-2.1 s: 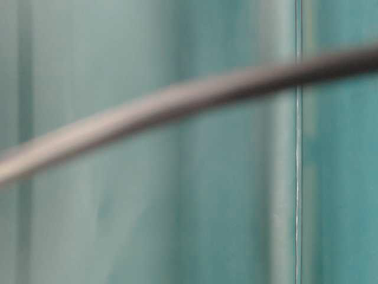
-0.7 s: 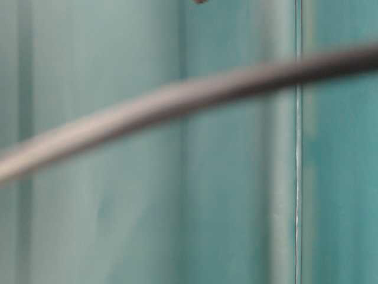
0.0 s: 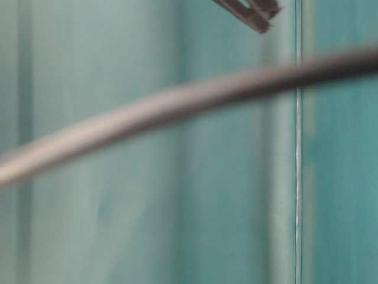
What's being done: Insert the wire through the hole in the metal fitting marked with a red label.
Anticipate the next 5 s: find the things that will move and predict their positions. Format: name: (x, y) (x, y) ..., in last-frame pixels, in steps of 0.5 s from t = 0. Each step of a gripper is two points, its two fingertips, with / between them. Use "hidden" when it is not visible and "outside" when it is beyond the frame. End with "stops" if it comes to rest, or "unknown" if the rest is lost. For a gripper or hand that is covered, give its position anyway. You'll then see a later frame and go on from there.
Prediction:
thin white wire: hidden hidden hidden hidden hidden hidden hidden hidden (361, 64) (328, 61) (310, 59)
right gripper: (265, 30)/(276, 12) (320, 37)/(337, 22) (350, 43)/(366, 30) (363, 48)/(371, 36) (375, 53)/(377, 41) (377, 54)/(377, 46) (377, 55)/(377, 50) (376, 57)/(376, 53) (358, 62)/(363, 57) (325, 54)/(331, 47) (307, 46)/(314, 41)
left gripper: outside (298, 277)/(306, 280) (298, 277)/(306, 280) (298, 277)/(306, 280) (298, 277)/(306, 280) (298, 276)/(305, 280) (297, 275)/(305, 279) (297, 275)/(305, 279) (292, 275)/(300, 279) (271, 281)/(278, 283) outside

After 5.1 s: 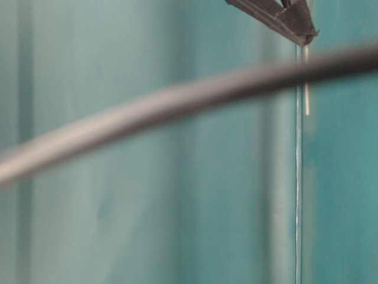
right gripper: (304, 44)/(311, 39) (311, 37)/(319, 31) outside outside outside outside outside outside outside outside (377, 42)/(377, 36)
left gripper: outside outside outside outside outside (377, 267)/(377, 272) (377, 266)/(377, 271) (377, 263)/(377, 268) (377, 258)/(377, 263) (377, 254)/(377, 260) (377, 253)/(377, 260)

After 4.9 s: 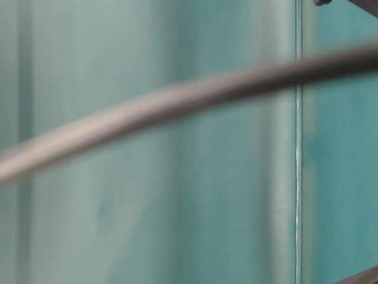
right gripper: (377, 38)/(377, 33) (377, 57)/(377, 51) (377, 75)/(377, 69) (377, 91)/(377, 85) (377, 103)/(377, 98) (377, 104)/(377, 98) (377, 104)/(377, 98) (377, 104)/(377, 98) (377, 105)/(377, 98) (377, 93)/(377, 84) (377, 69)/(377, 59)
left gripper: (377, 254)/(377, 260) (377, 249)/(377, 258) (377, 243)/(377, 256) (377, 232)/(377, 248) (377, 213)/(377, 234) (377, 216)/(377, 232) (377, 222)/(377, 231) (377, 228)/(377, 233) (377, 232)/(377, 235) outside outside

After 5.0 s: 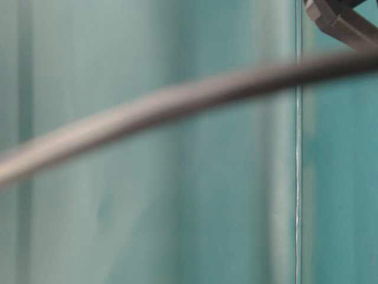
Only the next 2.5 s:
right gripper: (377, 69)/(377, 59) (377, 69)/(377, 59) (377, 69)/(377, 59) (362, 69)/(377, 59) (343, 70)/(377, 59) (329, 70)/(375, 58)

